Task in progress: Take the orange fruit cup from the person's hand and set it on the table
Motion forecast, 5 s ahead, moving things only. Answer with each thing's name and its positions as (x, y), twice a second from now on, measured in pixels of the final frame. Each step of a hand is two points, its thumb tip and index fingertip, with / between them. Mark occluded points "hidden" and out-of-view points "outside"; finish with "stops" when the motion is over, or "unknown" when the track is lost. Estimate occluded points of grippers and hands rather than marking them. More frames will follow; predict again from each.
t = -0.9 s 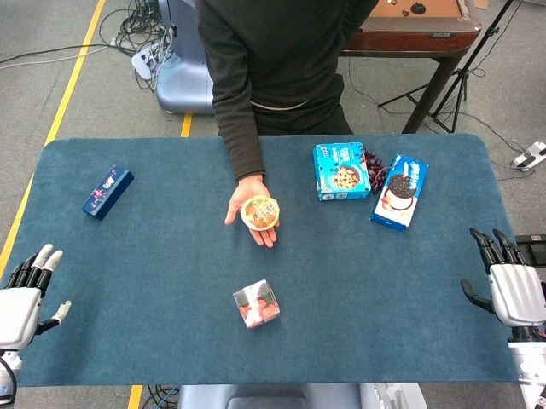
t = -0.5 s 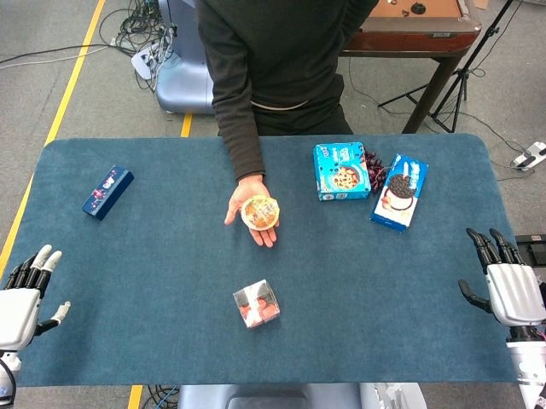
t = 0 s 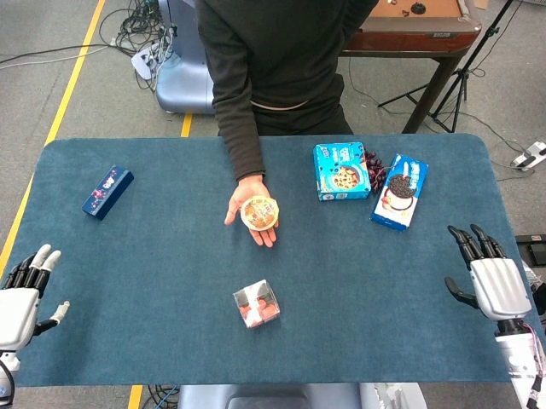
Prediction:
orange fruit cup: (259, 213) (259, 213) (260, 213) (260, 212) (260, 211) (260, 212) (276, 200) (321, 199) (340, 212) (340, 217) (339, 218)
left robot hand: (67, 303)/(58, 252) (68, 304)/(60, 253) (67, 306)/(58, 255) (61, 308)/(51, 256) (58, 309)/(47, 258) (54, 311)/(43, 260) (55, 310)/(44, 259) (60, 310)/(49, 259) stops
right robot hand: (447, 279)/(450, 227) (385, 267)/(373, 218) (316, 251)/(293, 201) (281, 239)/(256, 190) (263, 237)/(241, 191) (263, 233)/(246, 197) (277, 220)/(259, 181) (321, 219)/(305, 180) (340, 231)/(328, 195) (340, 238)/(329, 197) (369, 224)/(360, 182)

